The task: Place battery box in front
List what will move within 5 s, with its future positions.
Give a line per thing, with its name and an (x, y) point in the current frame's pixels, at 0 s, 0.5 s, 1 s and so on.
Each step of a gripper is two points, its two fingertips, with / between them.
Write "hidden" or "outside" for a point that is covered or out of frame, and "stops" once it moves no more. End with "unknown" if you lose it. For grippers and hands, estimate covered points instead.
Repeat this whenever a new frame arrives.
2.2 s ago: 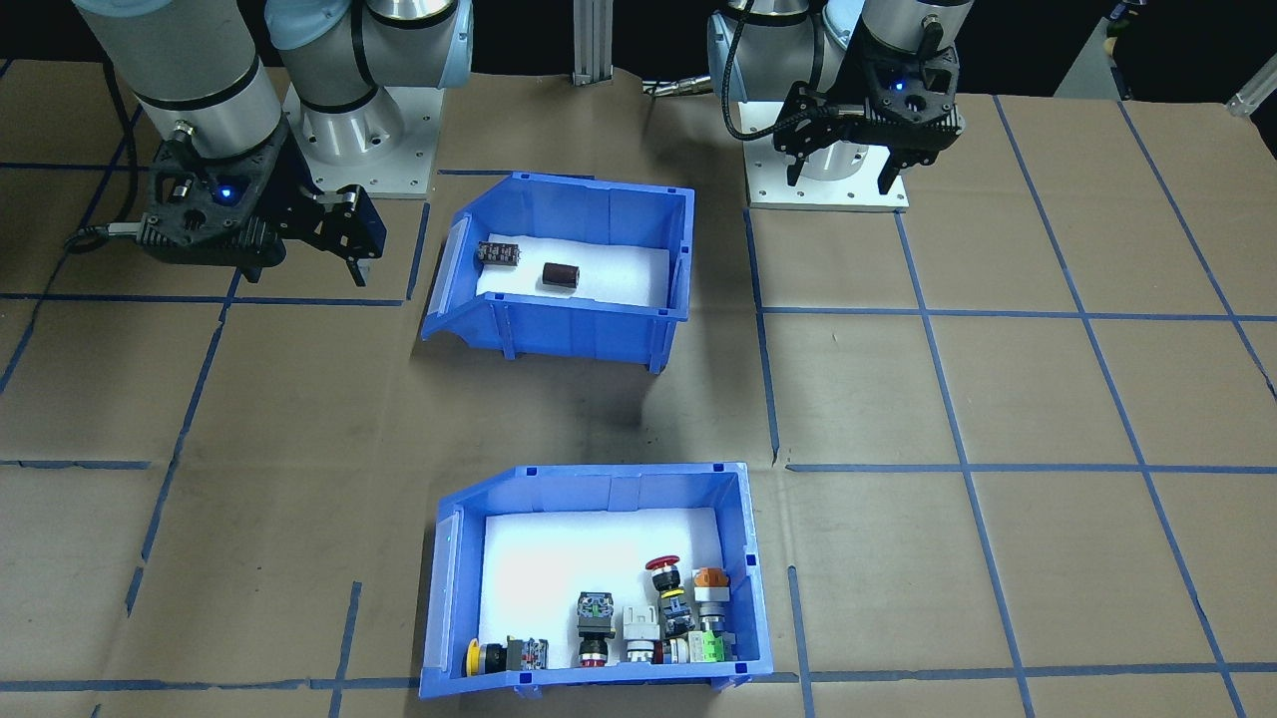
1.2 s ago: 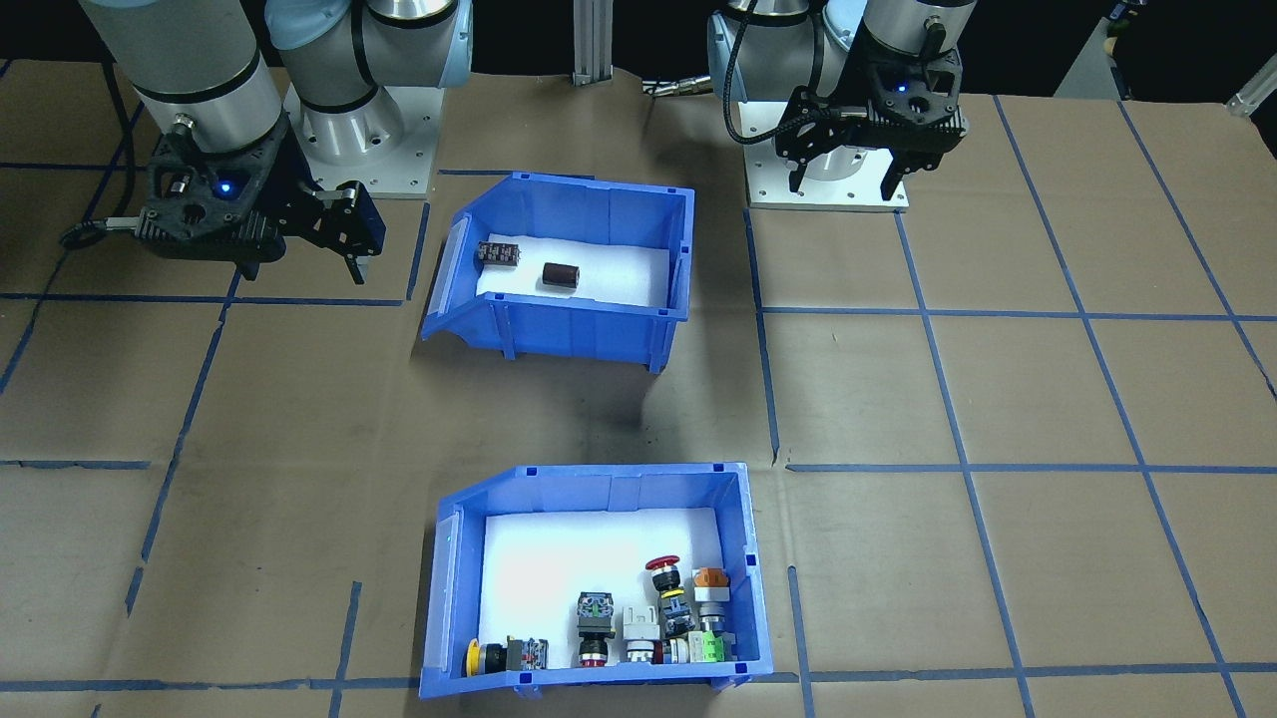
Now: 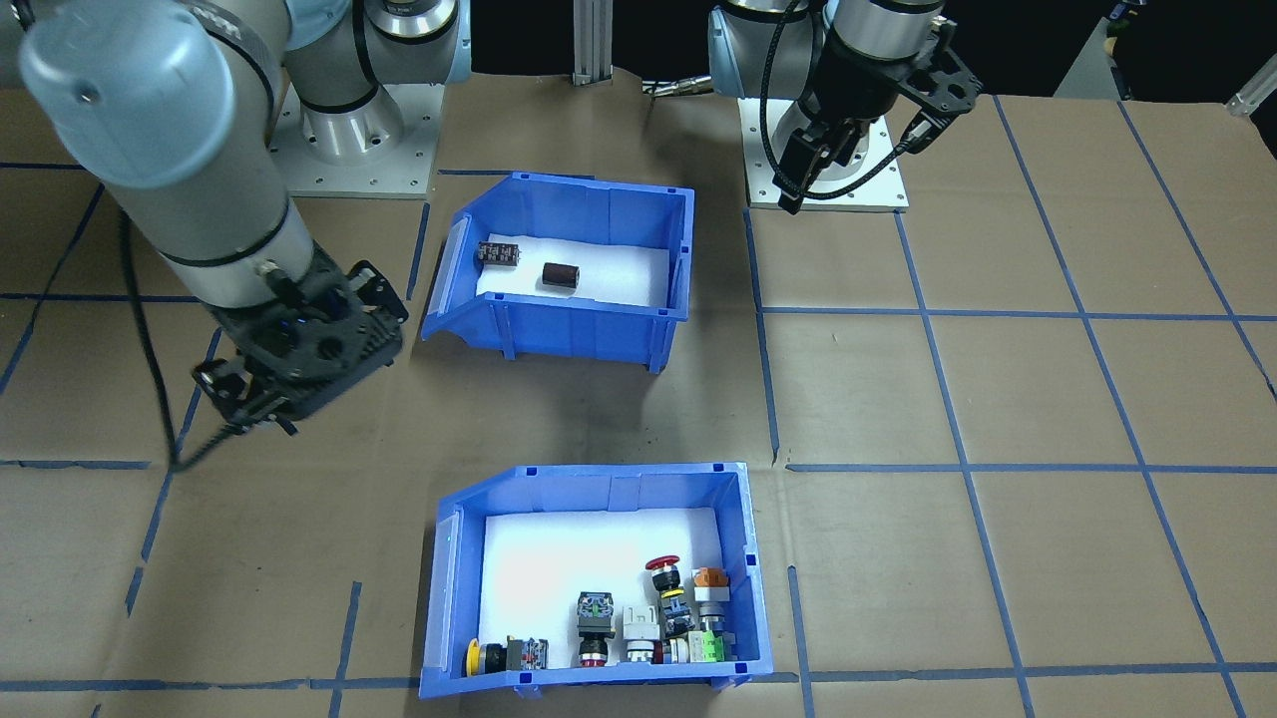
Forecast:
blue bin of batteries: (565, 271) (565, 271) (565, 271) (565, 271) (565, 271) (565, 271) (589, 289) (620, 312) (651, 336) (672, 405) (646, 461)
blue bin of push buttons: (595, 578) (595, 578) (595, 578) (595, 578) (595, 577) (596, 575) (491, 592) (357, 614) (223, 637) (136, 569) (127, 507)
dark cylindrical battery: (499, 253) (499, 253) (499, 253) hidden hidden hidden hidden hidden (583, 355) (587, 426) (554, 490)
dark cylindrical battery: (561, 275) hidden hidden hidden hidden hidden hidden hidden (642, 375) (636, 448) (591, 520)
dark cylindrical battery: hidden hidden hidden hidden hidden hidden hidden hidden hidden (579, 515) (541, 544)
left gripper: (373, 367)/(285, 433) (500, 435)/(458, 485) (618, 499)/(618, 533) (635, 511)/(635, 542) (641, 512)/(641, 537) (641, 508)/(641, 527) (520, 527)/(519, 546) (367, 554)/(364, 573) (214, 580)/(208, 600) (92, 503)/(86, 519) (79, 433)/(73, 447)
right gripper: (786, 211)/(884, 168) (716, 189)/(774, 152) (649, 169)/(671, 139) (632, 183)/(649, 155) (621, 193)/(632, 170) (612, 200)/(618, 184) (629, 221)/(634, 207) (653, 245)/(659, 232) (677, 269)/(684, 257) (677, 327)/(686, 315) (650, 375)/(660, 362)

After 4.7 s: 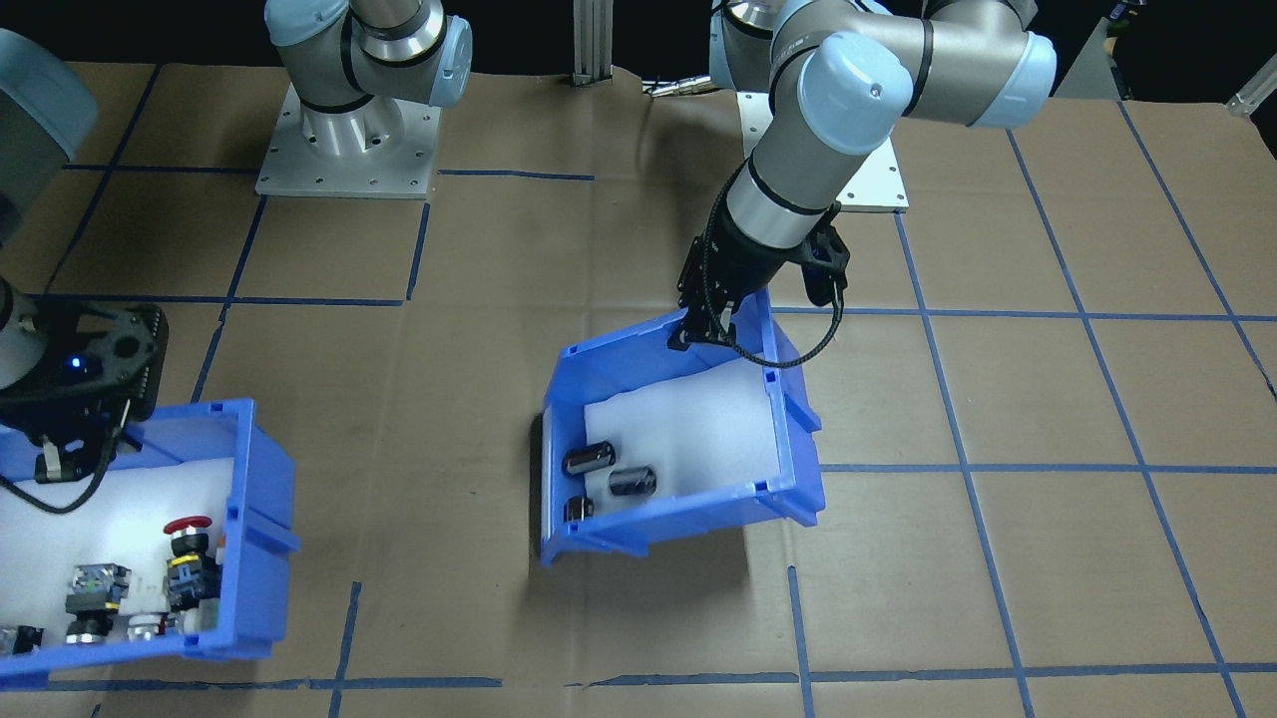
blue bin of batteries: (678, 433) (630, 476) (581, 518) (554, 551) (546, 574) (559, 574) (576, 571) stops
blue bin of push buttons: (112, 536) (134, 492) (157, 448) (171, 421) (177, 410) (226, 382) (281, 352) (345, 329) (408, 306) (448, 305) (481, 309)
dark cylindrical battery: (589, 457) (537, 506) (485, 555) (456, 589) (448, 608) (469, 580) (494, 546) (497, 529) (500, 512) stops
dark cylindrical battery: (632, 481) (569, 540) (506, 599) (473, 637) (466, 656) (485, 636) (508, 611) (511, 594) (512, 576) stops
dark cylindrical battery: (579, 515) (522, 558) (466, 602) (435, 632) (428, 650) (444, 643) (464, 633) (480, 633) (495, 634) stops
left gripper: (54, 467)/(48, 481) (91, 417)/(86, 431) (128, 367)/(124, 381) (152, 338)/(148, 352) (164, 328)/(160, 342) (226, 301)/(223, 314) (295, 270)/(293, 282) (366, 252)/(365, 263) (438, 234)/(438, 244) (480, 235)/(480, 245) (512, 242)/(512, 252)
right gripper: (674, 349)/(684, 337) (638, 389)/(648, 375) (602, 428)/(612, 413) (580, 458)/(590, 443) (572, 480)/(582, 466) (606, 506)/(614, 456) (647, 533)/(651, 441) (701, 415)/(756, 353) (755, 290)/(865, 263) (780, 238)/(897, 226) (796, 208)/(906, 206)

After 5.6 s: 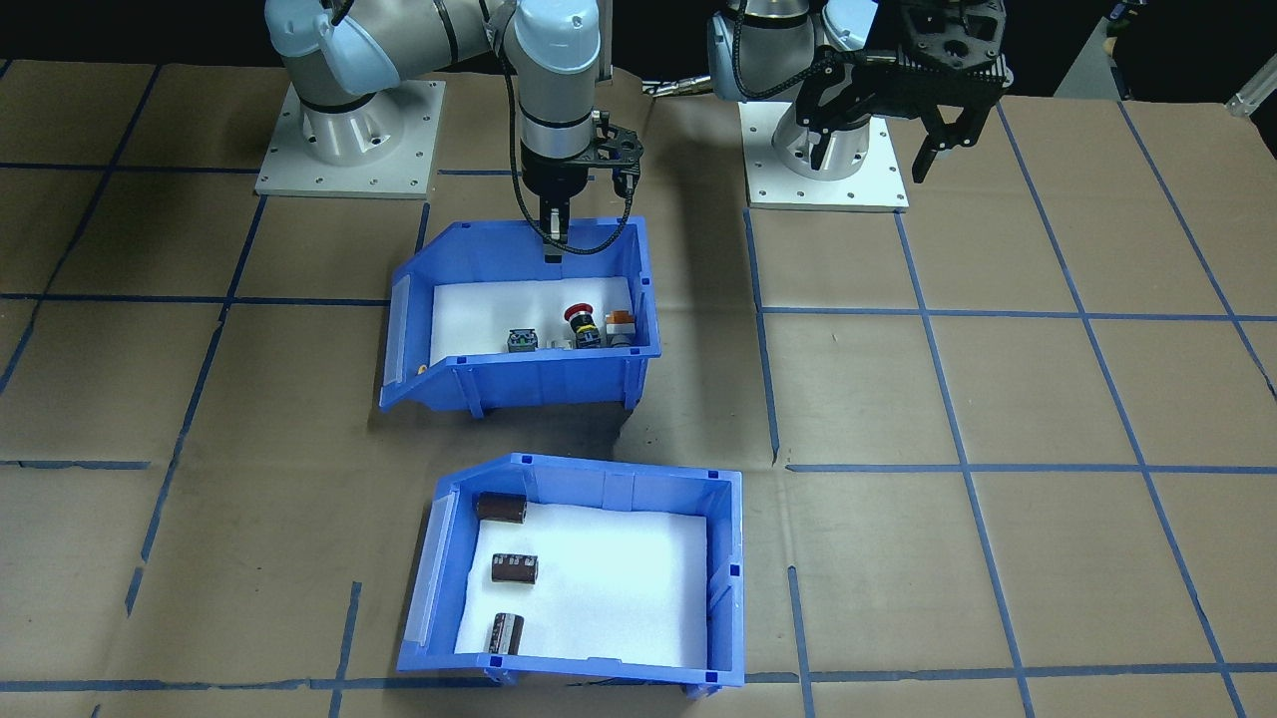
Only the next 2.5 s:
left gripper: (553, 251)/(553, 261) (528, 242)/(502, 269) (503, 232)/(451, 277) (469, 238)/(397, 283) (427, 259)/(339, 285) (386, 279)/(282, 288)

